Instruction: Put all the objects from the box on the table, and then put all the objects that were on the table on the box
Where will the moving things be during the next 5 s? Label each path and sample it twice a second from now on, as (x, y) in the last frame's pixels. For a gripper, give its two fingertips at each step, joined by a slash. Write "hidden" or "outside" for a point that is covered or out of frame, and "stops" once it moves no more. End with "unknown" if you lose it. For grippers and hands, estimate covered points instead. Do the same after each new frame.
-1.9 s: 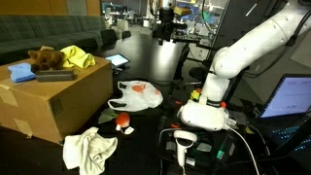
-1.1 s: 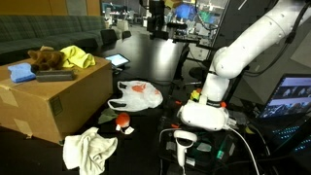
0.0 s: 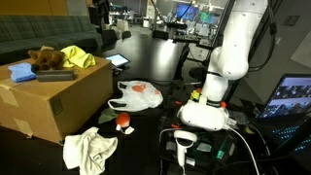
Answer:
dark gray rectangular block: (55, 75) (55, 75) (55, 75) (55, 75) (55, 75) (55, 75) (57, 73) (62, 67) (66, 62) (89, 55) (115, 56)
gripper: (107, 23)/(100, 32) (86, 33)/(80, 43) (68, 48)/(62, 58) (64, 62)/(60, 69) (64, 69)/(60, 76) (64, 72)/(61, 81) (61, 75)/(60, 80) (62, 73)/(61, 79) (70, 63)/(68, 68) (96, 55)/(93, 59) (119, 56)/(116, 59)

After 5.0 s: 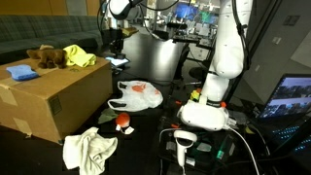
dark gray rectangular block: (115, 56) (124, 59) (121, 58) (118, 58) hidden hidden hidden hidden hidden hidden hidden
gripper: (119, 56)/(116, 59) (129, 60)/(124, 62) (125, 62)/(119, 63) (121, 59)/(113, 59) (121, 55)/(109, 56) (113, 42)/(101, 43) (101, 37)/(88, 39) (90, 35)/(79, 39) (84, 40)/(73, 44) (83, 50)/(73, 55) (86, 57)/(77, 62)

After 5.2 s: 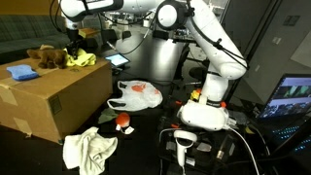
yellow cloth: (79, 58) (79, 57) (81, 55) (90, 51) (101, 54) (112, 57) (114, 68) (116, 81) stops
gripper: (84, 57)/(77, 61) (81, 58)/(79, 59) (83, 55)/(82, 56) (99, 48)/(98, 48) (116, 51)/(114, 51) (119, 55)/(117, 55) (119, 53)/(112, 54) (113, 40)/(100, 41) (95, 34)/(79, 36) (82, 36)/(67, 39) (73, 40)/(60, 45)

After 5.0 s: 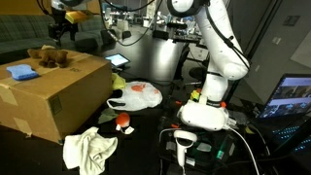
brown plush animal: (50, 57) (50, 57) (51, 57) (51, 56) (52, 56) (52, 56) (61, 53) (77, 49) (92, 51) (103, 64) (113, 77)
gripper: (73, 40)/(60, 45) (63, 40)/(51, 46) (64, 51)/(54, 58) (68, 56)/(58, 63) (68, 58)/(63, 61) (67, 57)/(66, 58) (74, 53)/(73, 54) (88, 46)/(87, 46) (102, 49)/(102, 49) (112, 54)/(111, 55) (116, 49)/(108, 52)

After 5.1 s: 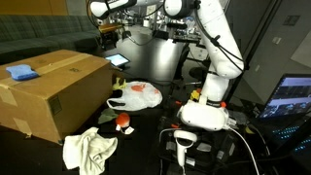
gripper: (116, 47)/(107, 50) (102, 32)/(89, 37) (81, 32)/(66, 39) (63, 36)/(46, 44) (48, 48)/(30, 56) (39, 58)/(19, 67) (31, 69)/(6, 78) (29, 72)/outside (41, 66)/(16, 71) (45, 69)/(21, 76) (45, 68)/(22, 75)

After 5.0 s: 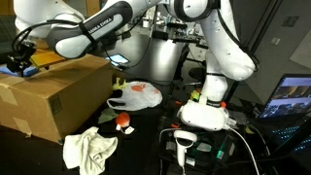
blue sponge: (18, 70) (18, 70) (18, 70) (18, 70) (17, 69) (17, 69) (21, 69) (29, 68) (54, 62) (76, 60) (98, 58)
large cardboard box: (51, 94) (51, 94) (51, 94) (51, 94) (51, 94) (50, 93) (50, 94) (51, 94) (52, 94) (60, 92) (69, 90)
white plastic bag: (137, 96) (137, 96) (137, 96) (137, 96) (137, 96) (137, 96) (137, 96) (137, 96) (137, 96) (141, 94) (145, 92)
gripper: (45, 68)/(22, 75) (43, 65)/(21, 72) (38, 62)/(16, 70) (36, 64)/(16, 74) (35, 67)/(16, 77) (36, 67)/(21, 75) (36, 66)/(25, 72) (40, 67)/(34, 71) (60, 63)/(57, 64) (85, 61)/(84, 61) (105, 59)/(104, 60)

